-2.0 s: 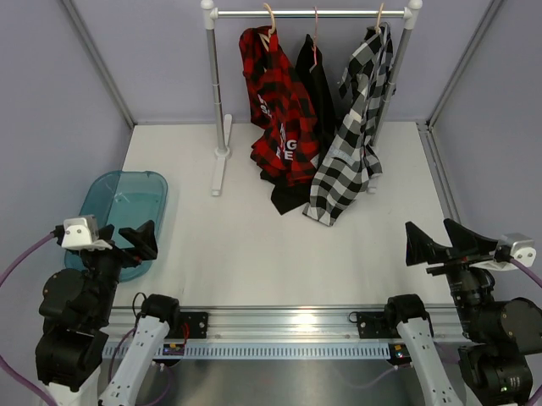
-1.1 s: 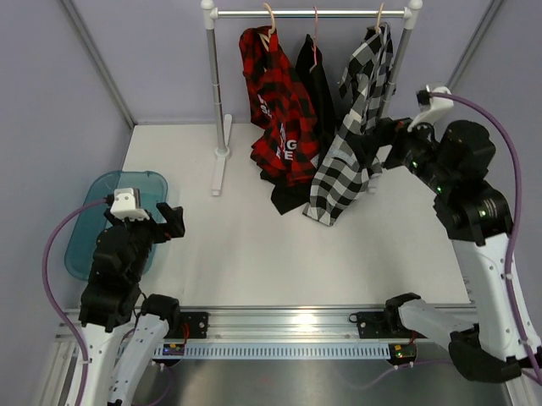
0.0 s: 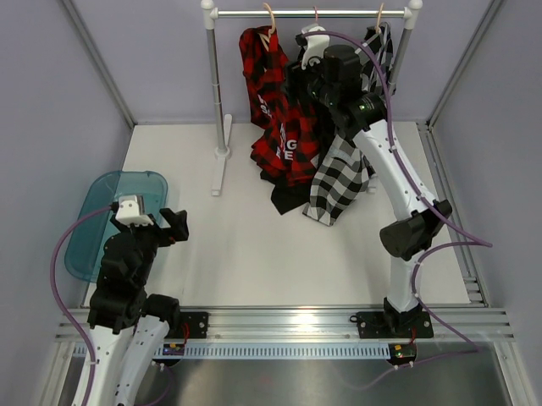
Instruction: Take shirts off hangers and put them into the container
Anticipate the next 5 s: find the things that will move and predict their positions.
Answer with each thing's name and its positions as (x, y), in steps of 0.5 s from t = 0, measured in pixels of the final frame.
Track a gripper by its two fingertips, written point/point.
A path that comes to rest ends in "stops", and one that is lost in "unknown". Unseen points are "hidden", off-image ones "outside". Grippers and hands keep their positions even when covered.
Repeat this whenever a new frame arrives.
red plaid shirt: (279, 110) (279, 110) (282, 112) (288, 113) (290, 113) (290, 114) (293, 130) (295, 159) (284, 201) (279, 204) (278, 204)
peach plastic hanger: (274, 59) (273, 59) (277, 61) (282, 57) (284, 52) (284, 54) (284, 79) (282, 133) (273, 224) (271, 230) (271, 230)
robot's left gripper: (153, 214)/(185, 210) (153, 214)/(185, 211) (153, 214)/(185, 211) (153, 214)/(185, 211) (153, 214)/(185, 211) (154, 214)/(185, 211) (154, 214)/(186, 211) (181, 163)/(208, 164) (236, 150)/(262, 151) (181, 194)/(212, 191) (168, 208)/(200, 204)
robot's right gripper: (281, 87)/(300, 79) (287, 80)/(294, 77) (290, 78)/(297, 76) (295, 67)/(302, 64) (294, 56)/(302, 53) (297, 64)/(305, 61) (297, 52)/(304, 49) (300, 122)/(303, 120) (286, 182)/(290, 180) (272, 258)/(289, 244) (274, 262)/(294, 248)

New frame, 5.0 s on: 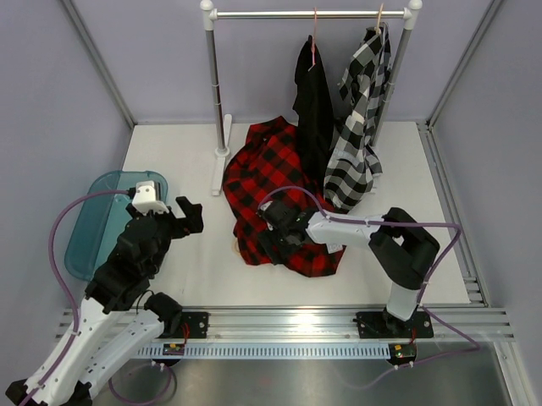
red plaid shirt: (278, 204) (287, 204) (285, 199) (284, 198) (284, 198) (284, 199) (276, 196) (276, 192) (273, 187) (270, 180) (267, 175)
peach plastic hanger: (271, 230) (271, 219) (262, 205) (260, 199) (260, 199) (260, 197) (250, 183) (249, 175) (243, 170) (234, 165) (227, 161)
robot's left gripper: (168, 208)/(200, 204) (173, 208)/(204, 206) (189, 210)/(217, 208) (211, 205)/(231, 196) (221, 201)/(228, 196) (228, 195)/(228, 195) (223, 176)/(223, 175) (228, 162)/(228, 161) (209, 164)/(209, 163) (207, 160)/(207, 160) (208, 159)/(209, 158)
robot's right gripper: (274, 261)/(293, 248) (280, 256)/(280, 256) (271, 232)/(271, 232) (268, 229)/(268, 229) (266, 230)/(266, 230) (265, 231)/(265, 231) (264, 215)/(280, 203) (230, 213)/(245, 201) (222, 224)/(237, 212) (220, 224)/(237, 212) (225, 209)/(241, 202)

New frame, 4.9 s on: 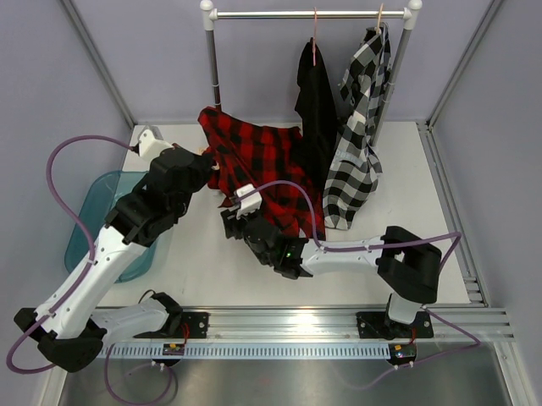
red plaid shirt: (267, 175) (268, 176) (264, 176) (259, 183) (261, 184) (264, 186) (265, 187) (265, 187) (267, 186) (267, 188) (268, 194)
peach plastic hanger: (227, 161) (230, 163) (226, 162) (221, 164) (226, 166) (226, 167) (226, 168) (226, 168) (227, 167) (228, 171) (230, 181)
robot's left gripper: (208, 159)/(209, 158) (208, 160)/(208, 160) (203, 158)/(203, 157) (196, 157)/(196, 157) (203, 159)/(204, 159) (204, 162)/(204, 161) (204, 163)/(204, 162) (203, 163)/(203, 162) (203, 163)/(204, 163) (199, 163)/(199, 162) (198, 160)/(198, 159)
robot's right gripper: (223, 212)/(241, 203) (234, 201)/(234, 201) (265, 216)/(265, 216) (301, 238)/(301, 238) (239, 245)/(255, 228) (211, 233)/(232, 214) (214, 231)/(234, 214) (216, 226)/(229, 213) (223, 221)/(223, 221) (266, 223)/(266, 223) (301, 230)/(301, 230)

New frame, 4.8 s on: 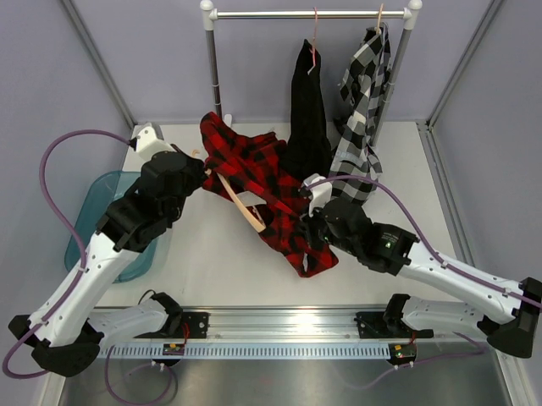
red plaid shirt: (268, 191) (268, 199) (274, 211) (277, 215) (277, 214) (277, 212) (277, 215) (277, 216) (278, 214) (278, 211) (272, 208)
peach plastic hanger: (230, 175) (229, 194) (243, 207) (254, 207) (258, 203) (261, 199) (270, 204) (277, 208) (277, 209) (283, 211) (290, 221)
robot's left gripper: (199, 161)/(199, 161) (201, 163)/(202, 163) (215, 173)/(216, 173) (236, 168)/(236, 168) (236, 168)/(236, 168) (234, 168)/(234, 168) (214, 166)/(243, 153) (204, 176)/(235, 180) (234, 189)/(259, 199) (243, 185)/(243, 185) (224, 153)/(225, 153)
robot's right gripper: (296, 225)/(296, 225) (303, 235)/(303, 235) (291, 229)/(310, 219) (258, 232)/(280, 216) (250, 233)/(270, 219) (259, 223)/(263, 221) (266, 226)/(270, 224) (275, 227)/(278, 225) (270, 227)/(273, 226) (277, 229)/(279, 228) (290, 250)/(292, 249)

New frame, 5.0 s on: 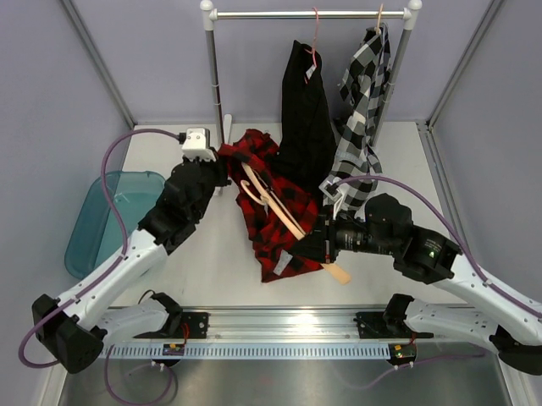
peach plastic hanger: (290, 222) (299, 213) (293, 182) (288, 130) (284, 79) (274, 70) (273, 69) (272, 75) stops
robot's left gripper: (225, 155)/(225, 155) (228, 163)/(228, 163) (214, 203)/(224, 202) (186, 193)/(219, 193) (183, 203)/(215, 207) (183, 202)/(215, 206) (183, 202)/(215, 206) (184, 203)/(217, 207) (196, 202)/(227, 208) (227, 191)/(256, 193) (242, 204)/(267, 204)
robot's right gripper: (290, 248)/(291, 247) (304, 255)/(305, 253) (307, 227)/(308, 225) (276, 149)/(278, 149) (266, 85)/(268, 86) (260, 77)/(262, 78) (258, 72)/(259, 74) (258, 86)/(267, 96) (295, 118)/(318, 121) (349, 196)/(376, 194) (357, 222)/(384, 218)

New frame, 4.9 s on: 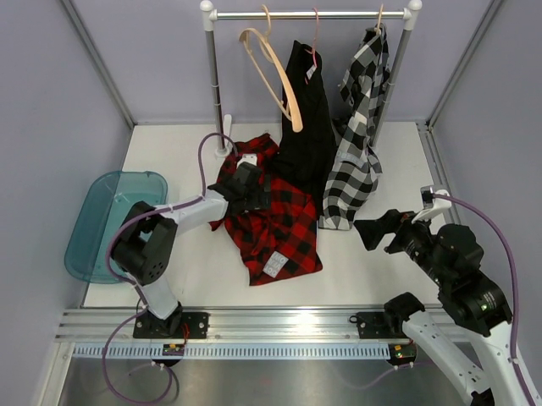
red plaid shirt: (266, 213) (271, 214) (236, 196) (170, 204) (129, 221) (144, 232) stops
robot's left gripper: (240, 201)/(266, 201) (256, 215)/(256, 215) (219, 180)/(221, 180) (124, 140)/(125, 140) (92, 174)/(93, 174) (104, 199)/(105, 198) (108, 216)/(132, 202) (150, 189)/(183, 178) (210, 252)/(239, 247) (215, 256)/(228, 254) (207, 236)/(207, 236)
robot's right gripper: (356, 220)/(383, 217) (358, 227)/(385, 223) (359, 228)/(386, 224) (358, 230)/(384, 225) (354, 232)/(379, 225) (349, 237)/(372, 228) stops

